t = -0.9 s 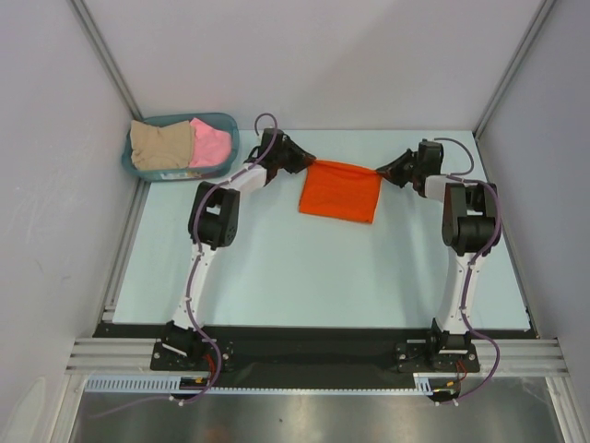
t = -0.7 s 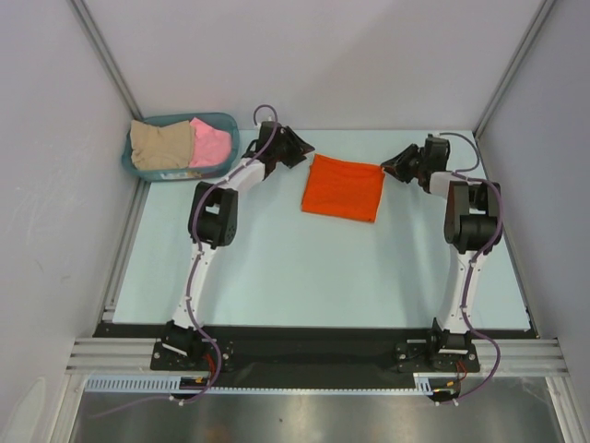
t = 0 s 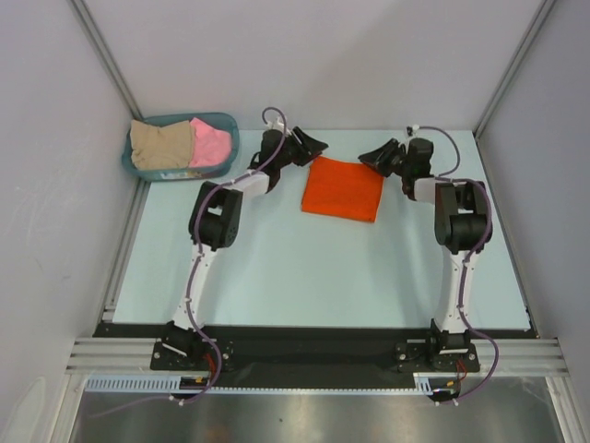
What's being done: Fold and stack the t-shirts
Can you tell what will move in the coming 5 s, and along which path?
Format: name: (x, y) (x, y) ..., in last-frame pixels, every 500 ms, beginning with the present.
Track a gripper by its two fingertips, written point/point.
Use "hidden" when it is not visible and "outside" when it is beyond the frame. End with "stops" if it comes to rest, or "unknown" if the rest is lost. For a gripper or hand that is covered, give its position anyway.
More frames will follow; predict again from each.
robot's left gripper: (322, 151)/(327, 146) (325, 157)/(329, 150) (309, 155)/(317, 149) (325, 195)/(331, 191) (320, 189)/(327, 185) (321, 195)/(328, 191) (303, 167)/(318, 163) (305, 163)/(321, 161) (305, 163)/(318, 158) (316, 168)/(328, 162) (321, 168)/(321, 168)
robot's right gripper: (361, 158)/(362, 160) (386, 166)/(387, 168) (384, 149)/(386, 153) (356, 202)/(357, 203) (371, 203)/(371, 204) (353, 208)/(353, 209) (380, 212)/(382, 215) (375, 218)/(379, 220) (383, 223)/(385, 225) (385, 221)/(387, 223) (387, 220)/(389, 222)

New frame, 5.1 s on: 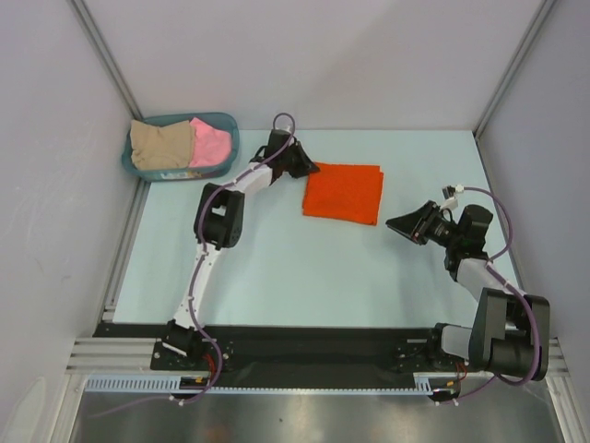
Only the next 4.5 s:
folded orange t-shirt: (343, 193) (310, 215) (259, 238) (216, 250) (192, 264) (182, 271) (179, 274) stops
robot's left gripper: (318, 171)/(318, 171) (270, 217)/(270, 217) (209, 240)/(209, 240) (165, 259)/(165, 259) (145, 284)/(145, 284) (140, 296)/(140, 296) (141, 311)/(133, 296) (124, 285)/(113, 254) (196, 225)/(214, 201) (285, 276)/(305, 275)
robot's right gripper: (387, 221)/(389, 223) (375, 228)/(377, 229) (364, 235)/(366, 236) (358, 235)/(360, 236) (345, 247)/(346, 248) (341, 252)/(342, 252) (340, 254)/(341, 255) (340, 253)/(341, 254) (341, 249)/(344, 250) (357, 278)/(361, 282)

